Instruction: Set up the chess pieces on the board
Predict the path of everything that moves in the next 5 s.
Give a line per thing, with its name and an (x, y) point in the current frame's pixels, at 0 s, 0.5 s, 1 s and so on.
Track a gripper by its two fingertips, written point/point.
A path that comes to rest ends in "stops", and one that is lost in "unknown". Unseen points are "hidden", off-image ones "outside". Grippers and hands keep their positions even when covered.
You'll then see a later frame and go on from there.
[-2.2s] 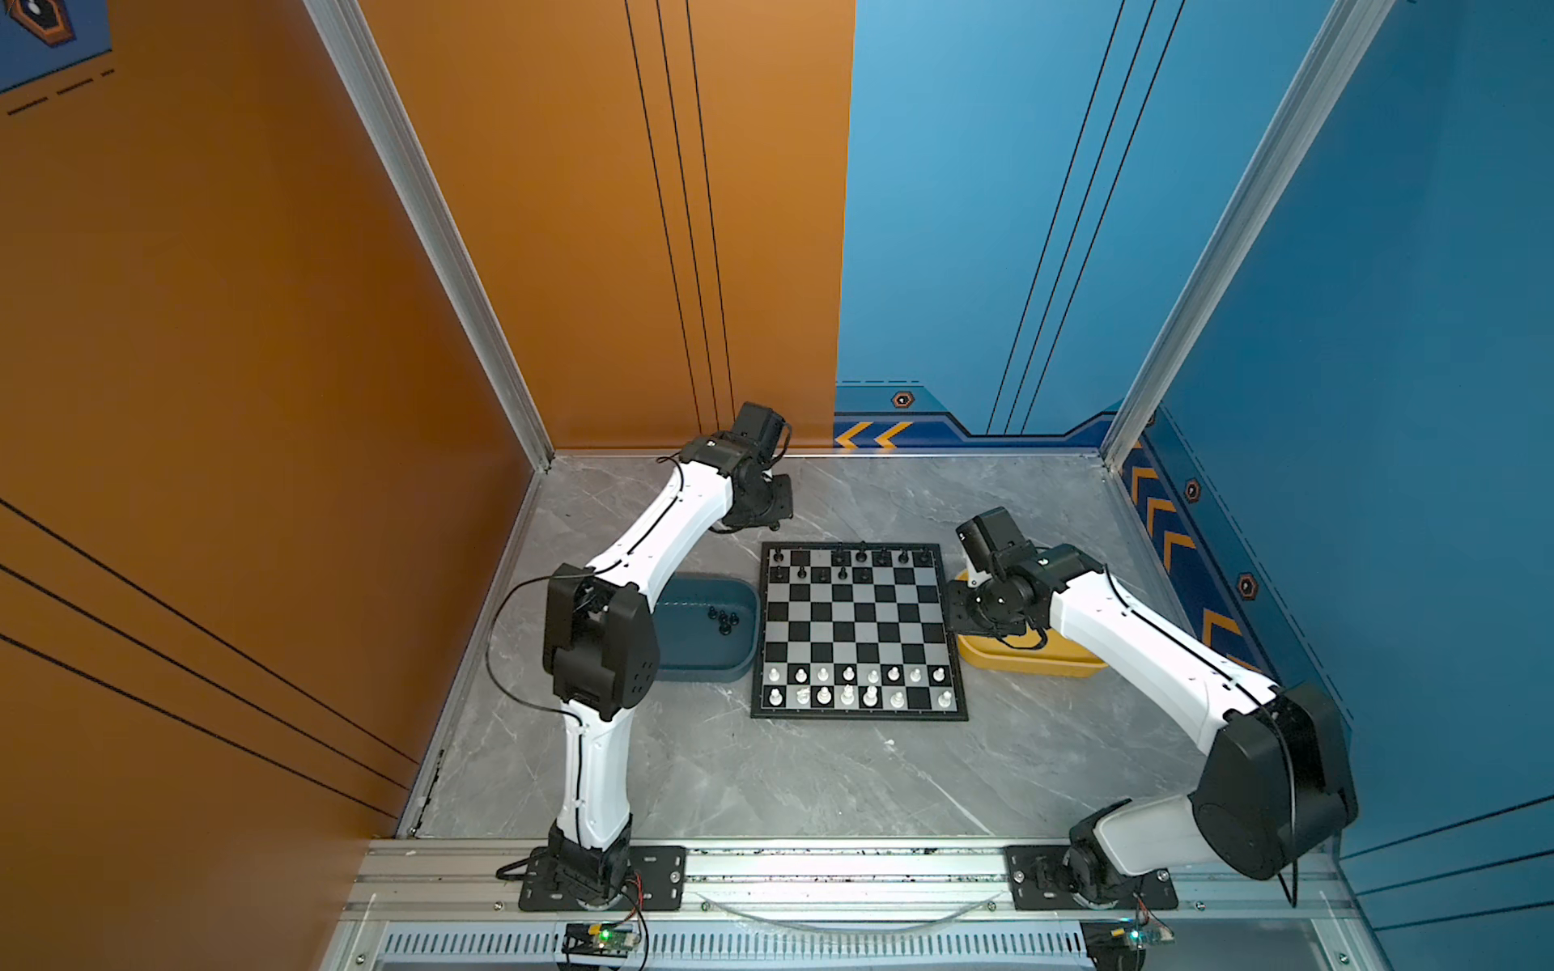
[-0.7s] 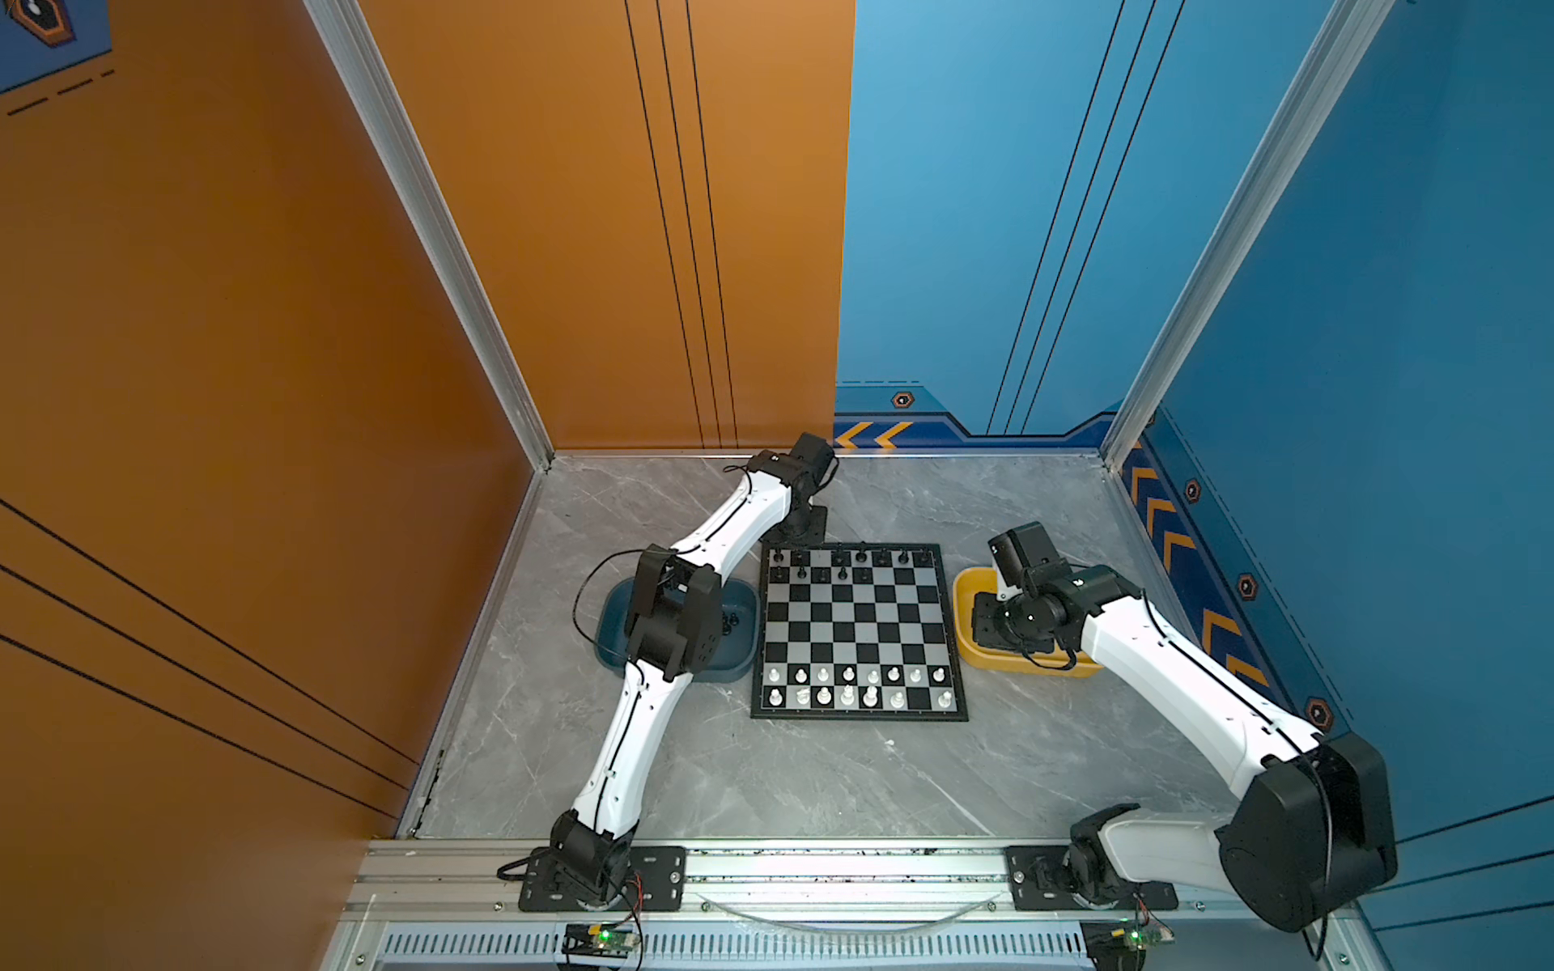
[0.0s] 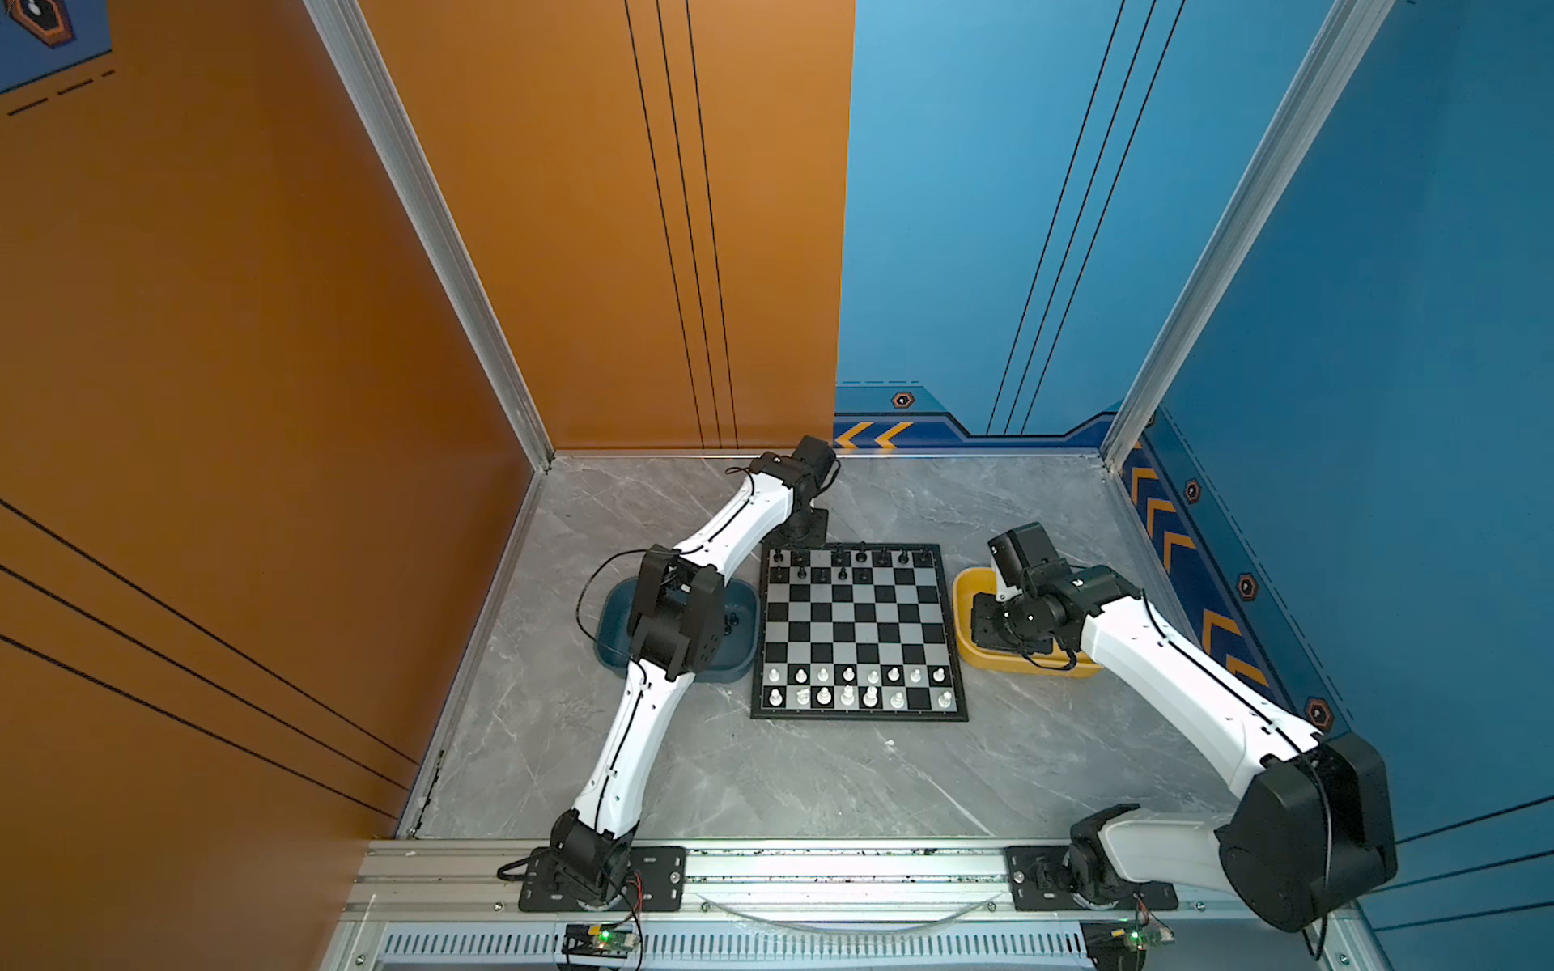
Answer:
robot's left gripper: (800, 548)/(803, 548) (794, 547)/(810, 548) (794, 519)/(811, 520) (722, 496)/(743, 496) (682, 570)/(702, 568) (705, 602)/(724, 601) (715, 621)/(730, 620) stops

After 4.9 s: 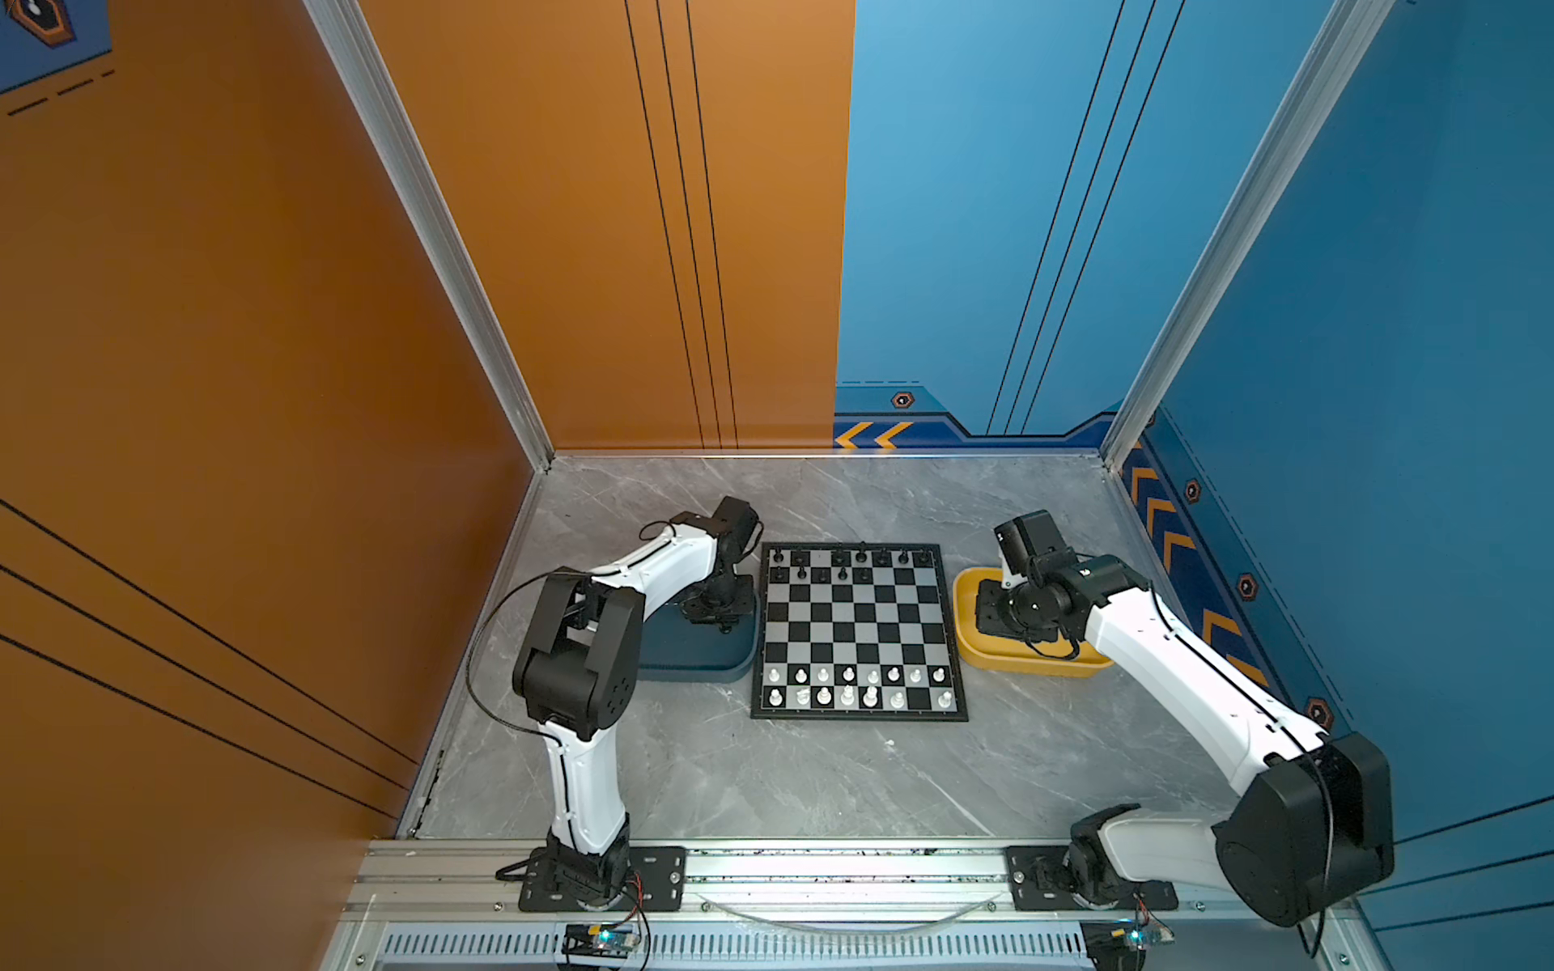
black chess piece: (724, 626) (724, 621) hidden hidden hidden (818, 551) stops
robot's left gripper: (724, 623)/(729, 623) (723, 619)/(728, 618) (722, 594)/(727, 594) (778, 521)/(783, 522) (812, 531)/(816, 532) (818, 548)/(822, 549) (821, 552)/(825, 553) (820, 552)/(826, 553) (817, 554)/(829, 556) (817, 546)/(832, 548) (763, 493)/(780, 494)

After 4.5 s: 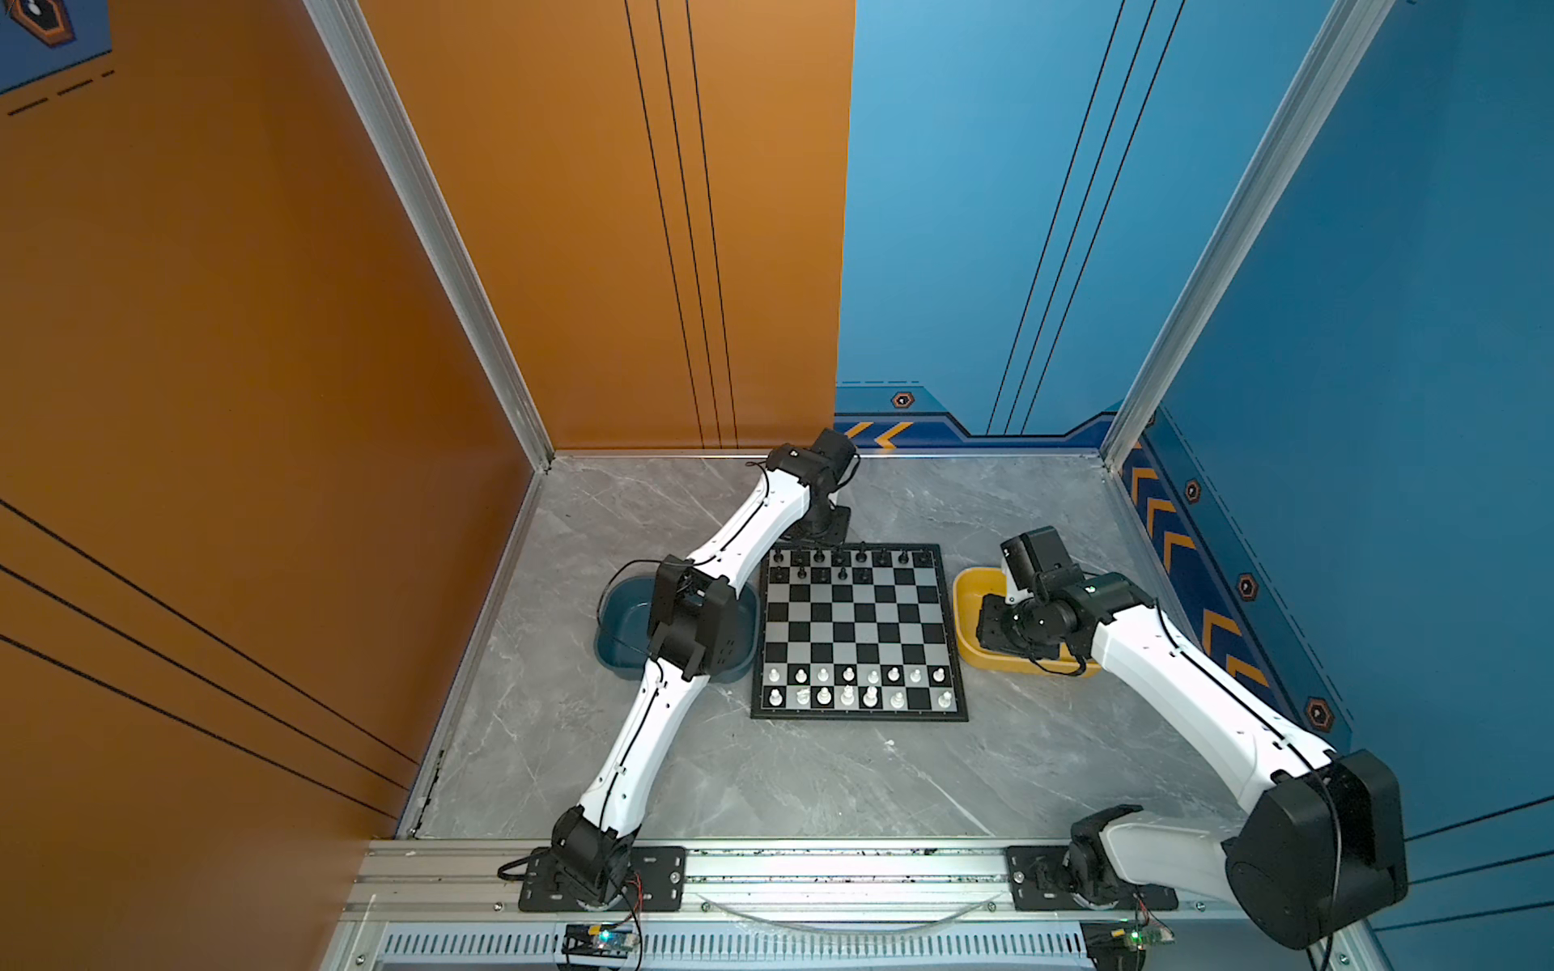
robot's left gripper: (817, 543)/(832, 546) (756, 497)/(773, 498) (689, 582)/(705, 581) (702, 601)/(716, 600) (706, 609)/(717, 608) (707, 612)/(716, 611) (710, 614)/(714, 613) (717, 594)/(720, 594) (820, 522)/(824, 523) (880, 561)/(883, 563) (889, 575)/(892, 576)

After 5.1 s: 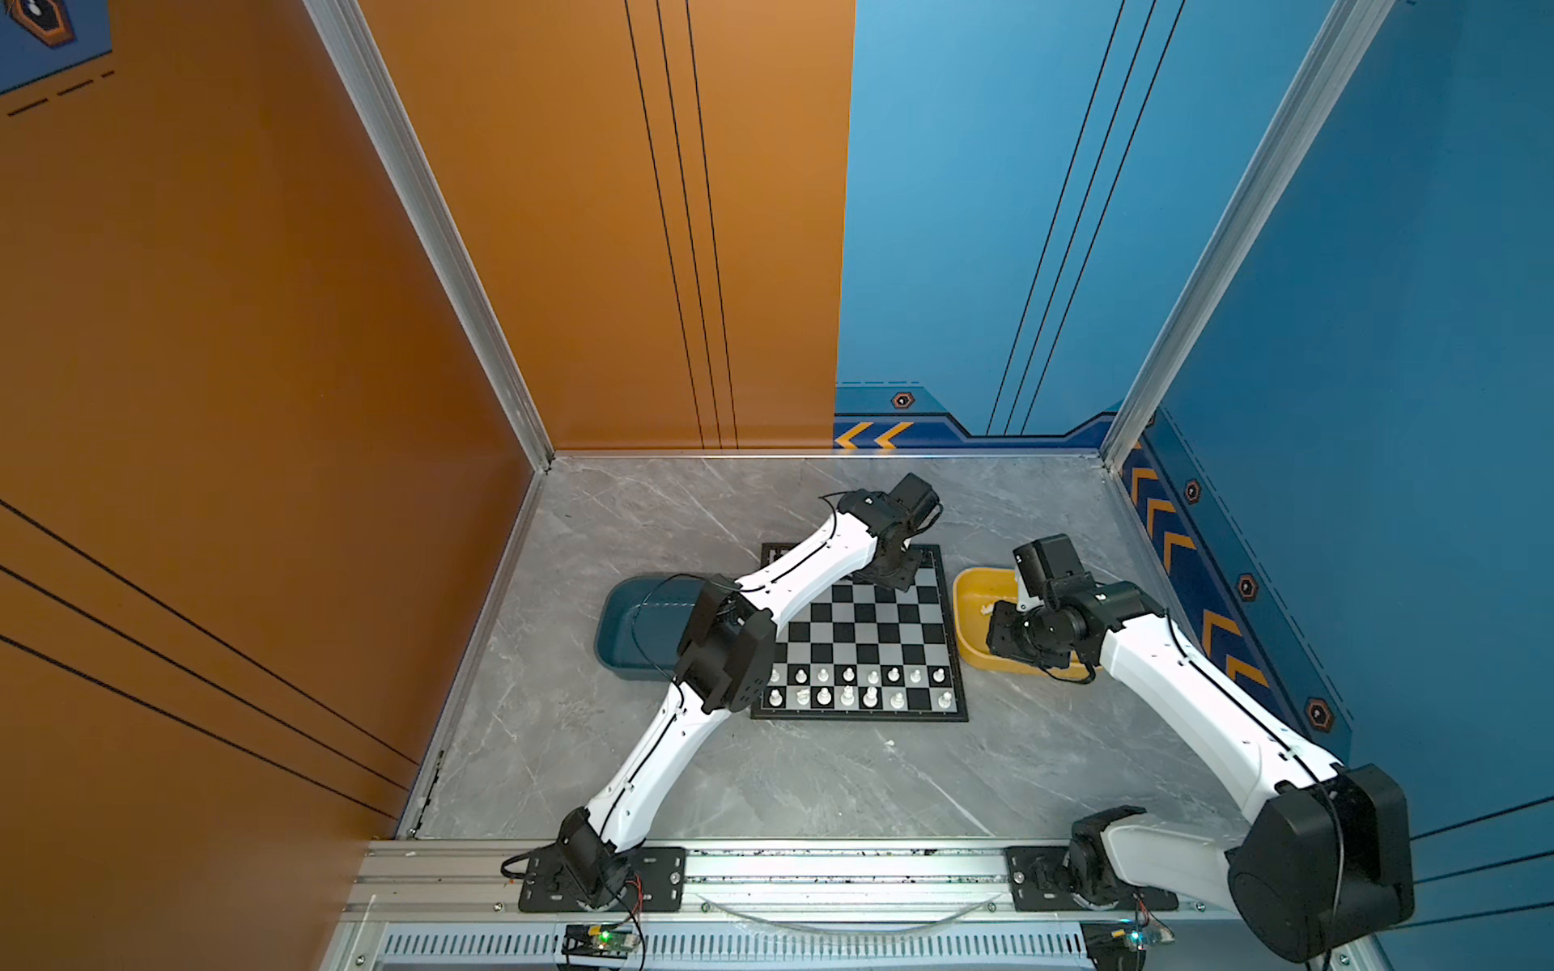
robot's left gripper: (887, 577)/(890, 578) (886, 578)/(889, 579) (884, 576)/(887, 578) (880, 577)/(888, 580) (880, 577)/(889, 581) (883, 559)/(893, 563) (826, 514)/(837, 518) (715, 583)/(726, 584) (717, 597)/(727, 597) (716, 603)/(726, 603) (714, 612)/(724, 611)

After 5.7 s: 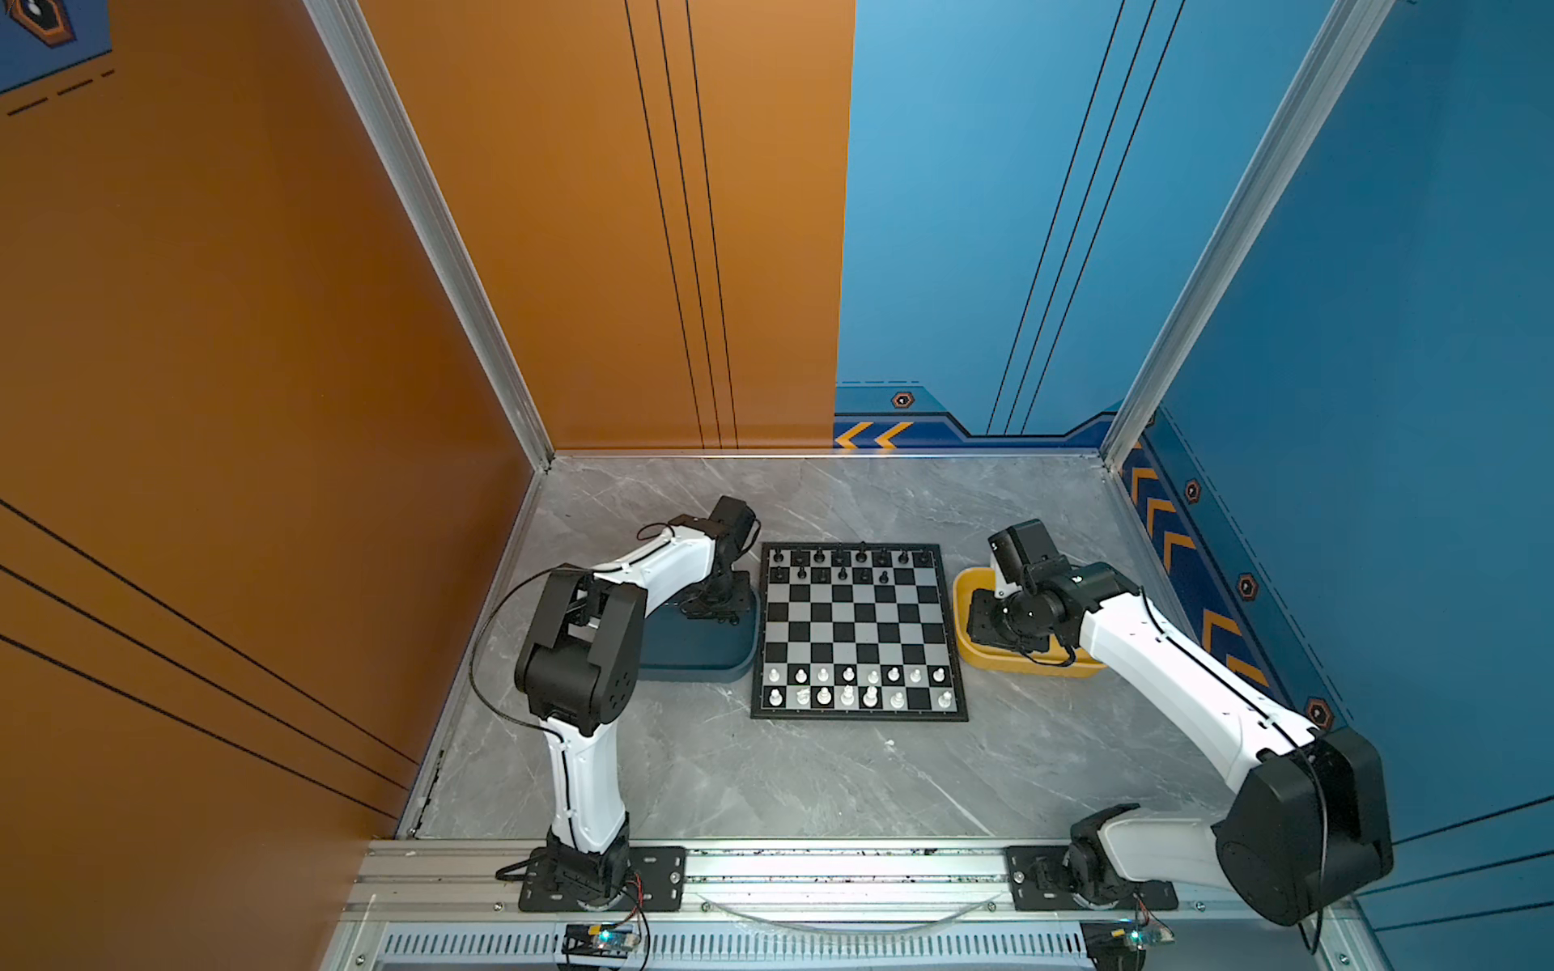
robot's left gripper: (720, 616)/(722, 616) (720, 610)/(723, 610) (783, 551)/(787, 551) (868, 560)/(871, 561) (904, 563)/(907, 564) (908, 577)/(910, 578) (908, 579)/(911, 580) (906, 575)/(908, 576) stops
robot's right gripper: (968, 629)/(990, 633) (968, 628)/(989, 633) (971, 627)/(992, 632) (993, 632)/(1014, 639) (1003, 636)/(1025, 644) stops

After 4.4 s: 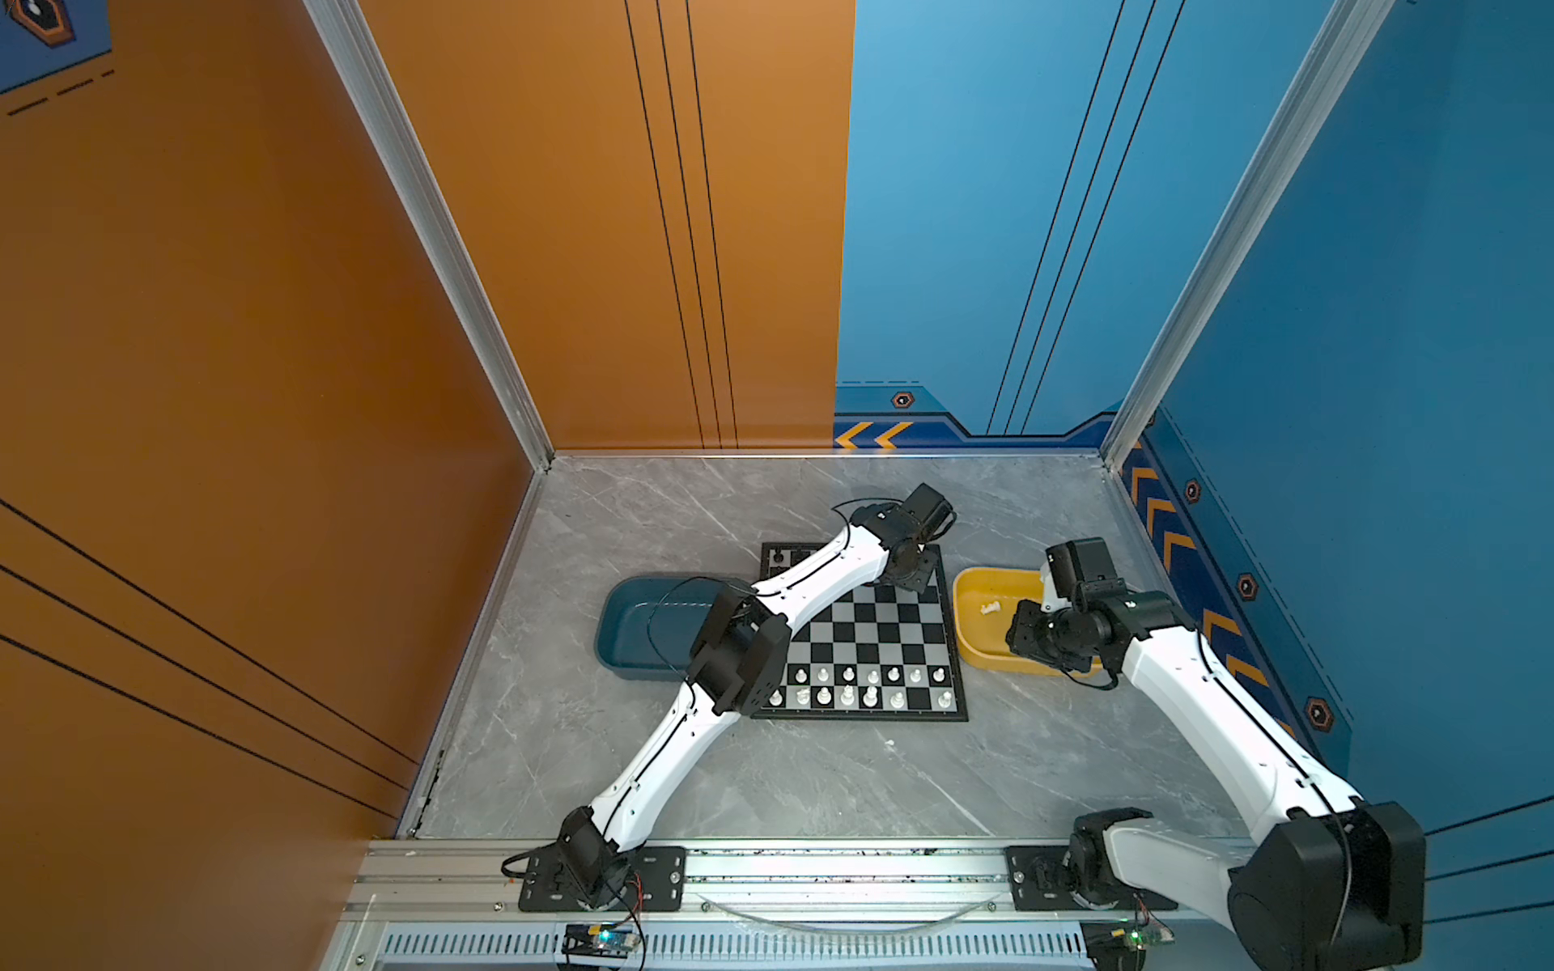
robot's left gripper: (900, 571)/(910, 575) (902, 568)/(913, 572) (883, 505)/(895, 509) (723, 541)/(735, 541) (704, 599)/(715, 599) (721, 607)/(732, 606) (728, 614)/(739, 614) (733, 617)/(737, 616) (749, 583)/(753, 583) (853, 561)/(856, 563) (913, 577)/(916, 578)
robot's right gripper: (1007, 638)/(1028, 645) (1008, 638)/(1030, 645) (1008, 638)/(1029, 645) (992, 630)/(1013, 636) (961, 611)/(982, 615) (959, 611)/(979, 615) (958, 613)/(979, 617) (958, 613)/(979, 617) (963, 611)/(984, 615) (992, 618)/(1013, 623) (1010, 627)/(1031, 635)

